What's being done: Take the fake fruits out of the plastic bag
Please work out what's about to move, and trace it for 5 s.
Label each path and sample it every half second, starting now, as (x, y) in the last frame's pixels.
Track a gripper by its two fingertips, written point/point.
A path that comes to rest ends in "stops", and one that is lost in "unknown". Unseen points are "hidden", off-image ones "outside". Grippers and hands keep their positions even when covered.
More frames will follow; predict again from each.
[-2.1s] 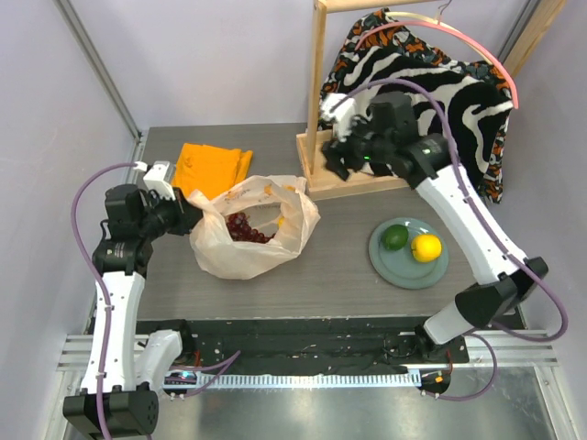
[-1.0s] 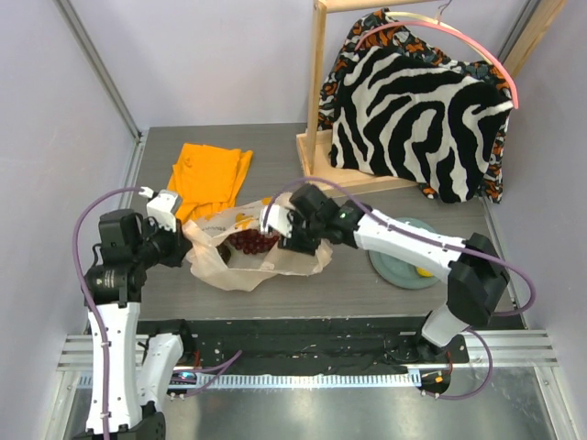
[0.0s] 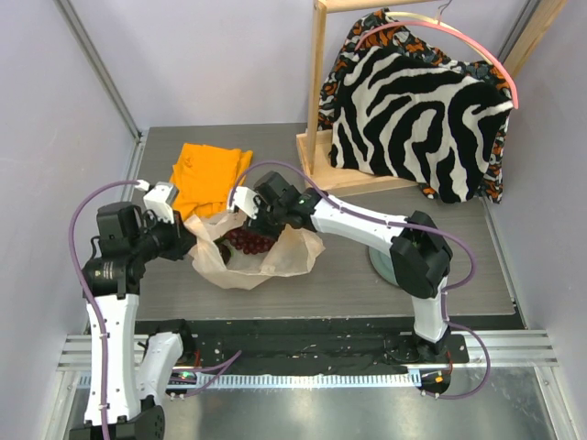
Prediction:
translucent plastic bag: (253, 247) (251, 241) (250, 237) (260, 232) (260, 235) (259, 242) (256, 236) (260, 231) (263, 227) (262, 225) (268, 234)
bunch of dark red grapes: (249, 240) (247, 239) (250, 237) (250, 229) (249, 230) (253, 237) (253, 237) (252, 235) (249, 230) (249, 224) (262, 232)
robot's left gripper: (196, 237)/(197, 237) (193, 237)/(193, 237) (194, 235)/(195, 235) (200, 212)/(200, 212) (202, 219)/(203, 219) (203, 228)/(203, 228) (201, 228)/(202, 228) (202, 228)/(202, 228) (201, 222)/(202, 222) (201, 220)/(202, 220) (205, 224)/(205, 224)
robot's right gripper: (263, 233)/(267, 214) (275, 239)/(280, 216) (277, 231)/(279, 220) (253, 198)/(255, 188) (282, 246)/(286, 236) (276, 231)/(280, 217) (275, 231)/(282, 212) (290, 225)/(293, 215) (270, 195)/(274, 189) (288, 233)/(293, 226) (302, 232)/(308, 223)

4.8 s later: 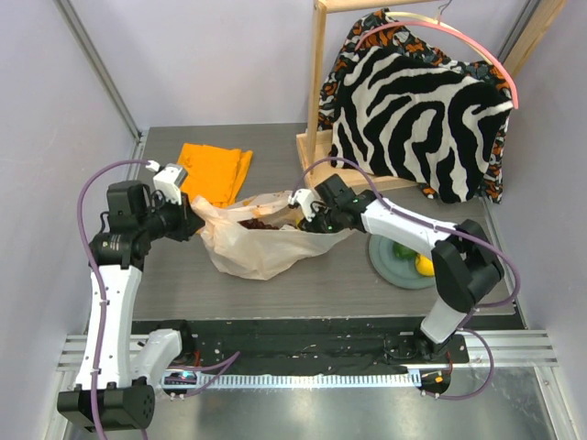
translucent plastic bag: (268, 234) (269, 235) (274, 236) (273, 234) (273, 230) (276, 232) (280, 229) (280, 230) (284, 235) (292, 240) (300, 250)
yellow pear: (299, 223) hidden hidden hidden hidden hidden (301, 222) (289, 220) (292, 226) (300, 235) (312, 241)
bunch of dark red grapes: (258, 228) (267, 236) (274, 236) (273, 235) (274, 234) (279, 233) (277, 231) (271, 230) (273, 236) (277, 247) (282, 258)
robot's left gripper: (203, 221)/(203, 221) (208, 241)/(209, 241) (229, 254)/(229, 254) (233, 252)/(233, 252) (232, 251)/(233, 252) (231, 250)/(231, 251) (228, 238)/(229, 238) (225, 229)/(225, 229) (223, 231)/(224, 231) (231, 245)/(231, 246) (238, 259)/(238, 260)
robot's right gripper: (312, 250)/(316, 242) (299, 244)/(306, 231) (297, 235)/(306, 220) (283, 223)/(291, 210) (296, 219)/(308, 197) (304, 216)/(308, 202) (278, 206)/(282, 193) (270, 216)/(278, 207) (282, 217)/(290, 205) (288, 238)/(303, 216) (299, 244)/(317, 222)

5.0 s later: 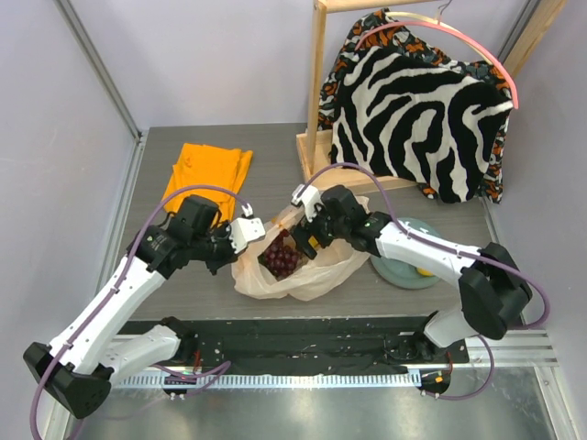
translucent plastic bag: (300, 249) (303, 252) (302, 250) (298, 244) (297, 240) (294, 236) (291, 233) (290, 223) (285, 210) (274, 193) (266, 178)
yellow pear: (312, 241) (312, 242) (311, 240) (306, 232) (303, 228) (302, 225) (299, 221) (291, 210) (270, 190) (249, 183) (248, 194)
bunch of dark red grapes: (282, 258) (282, 259) (282, 257) (282, 253) (280, 251) (275, 246) (273, 244) hidden hidden hidden hidden
robot's left gripper: (237, 258)/(237, 259) (239, 263)/(240, 264) (239, 262)/(239, 262) (239, 259)/(239, 259) (240, 249)/(240, 250) (237, 244)/(237, 244) (235, 244)/(235, 244) (236, 228)/(237, 228) (236, 186)/(236, 186) (204, 184)/(204, 184) (224, 156)/(225, 156)
robot's right gripper: (298, 246)/(316, 223) (307, 250)/(325, 228) (304, 242)/(321, 219) (303, 234)/(314, 219) (296, 212)/(302, 202) (291, 228)/(307, 211) (291, 222)/(300, 211) (293, 201)/(298, 187) (264, 185)/(267, 180) (240, 154)/(239, 154) (236, 183)/(231, 182)

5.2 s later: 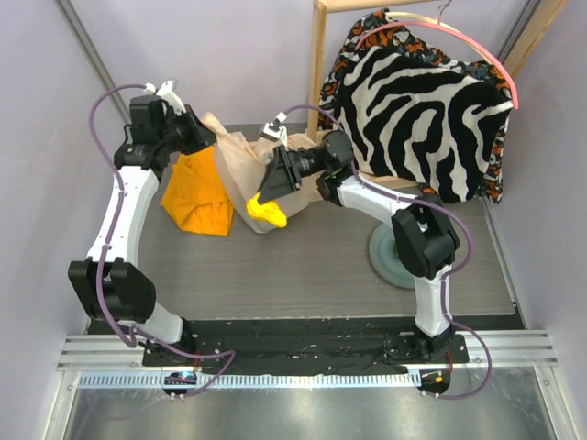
translucent plastic bag: (264, 176) (268, 179) (272, 175) (269, 175) (267, 176) (266, 177) (264, 182) (257, 191) (250, 190) (231, 130) (243, 142)
yellow pear: (266, 211) (284, 204) (308, 205) (349, 239) (381, 252) (404, 269) (403, 266) stops
robot's left gripper: (217, 137)/(218, 137) (230, 160)/(230, 160) (229, 160)/(230, 160) (224, 165)/(225, 165) (225, 169)/(226, 169) (225, 169)/(225, 169) (227, 173)/(227, 173) (220, 201)/(221, 201) (212, 204)/(213, 204) (183, 87)/(184, 87) (195, 191)/(195, 191)
robot's right gripper: (258, 201)/(253, 202) (287, 202)/(281, 201) (284, 172)/(293, 167) (324, 234)/(332, 222) (375, 257)/(383, 242) (387, 270)/(392, 253) (368, 258)/(378, 226) (305, 170)/(322, 143) (257, 165)/(269, 136) (255, 70)/(255, 70) (299, 157)/(299, 156)

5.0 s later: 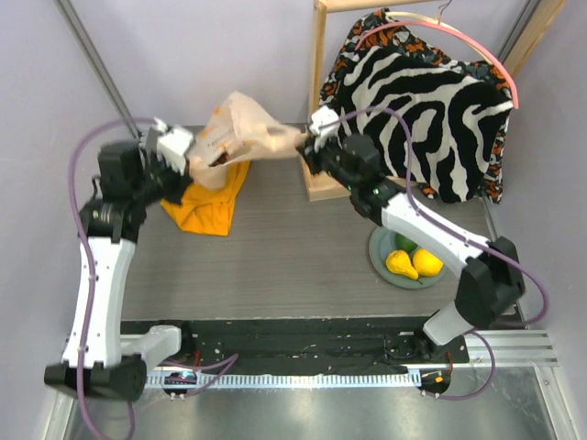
translucent plastic bag: (242, 139) (248, 168) (251, 182) (262, 206) (263, 225) (260, 231) (256, 228) (255, 226) (256, 231) (257, 224) (258, 219)
bunch of dark red grapes: hidden hidden hidden (238, 222) hidden (236, 239) stops
robot's left gripper: (193, 177)/(194, 177) (207, 238)/(207, 239) (206, 225)/(207, 225) (200, 240)/(200, 241) (207, 258)/(207, 258) (202, 260)/(203, 260) (193, 252)/(193, 252) (184, 251)/(184, 251) (185, 256)/(185, 256) (212, 234)/(212, 234) (210, 235)/(210, 236)
robot's right gripper: (297, 145)/(297, 145) (301, 212)/(315, 197) (270, 209)/(275, 191) (263, 209)/(269, 199) (262, 235)/(269, 222) (253, 241)/(260, 227) (225, 231)/(239, 211) (236, 240)/(249, 220) (271, 268)/(279, 248) (237, 235)/(247, 219) (229, 227)/(242, 212)

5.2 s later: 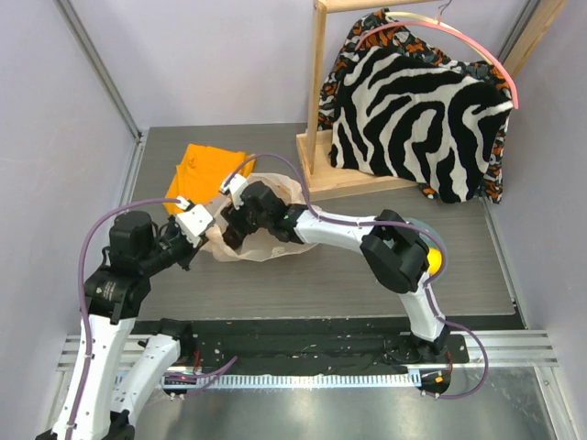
translucent plastic bag: (259, 219) (257, 215) (264, 211) (268, 226) (279, 234) (283, 231) (283, 227) (283, 226) (283, 227) stops
bunch of dark red grapes: (233, 237) (236, 233) hidden (269, 238) (266, 224) (261, 194) (309, 161) (392, 197) (413, 212) (434, 226) (426, 233)
robot's left gripper: (210, 236)/(210, 236) (209, 236)/(209, 237) (211, 231)/(211, 232) (209, 216)/(210, 217) (213, 207)/(213, 207) (214, 201)/(215, 201) (216, 196)/(217, 196) (217, 195)/(217, 195) (217, 195)/(217, 195) (215, 198)/(216, 198) (214, 201)/(215, 201)
robot's right gripper: (232, 226)/(245, 212) (247, 227)/(247, 227) (246, 207)/(246, 206) (270, 242)/(271, 242) (285, 234)/(285, 234) (274, 183)/(275, 182) (335, 133)/(335, 132) (416, 199)/(417, 198) (440, 201)/(440, 200) (454, 208)/(454, 207) (443, 221)/(444, 220)

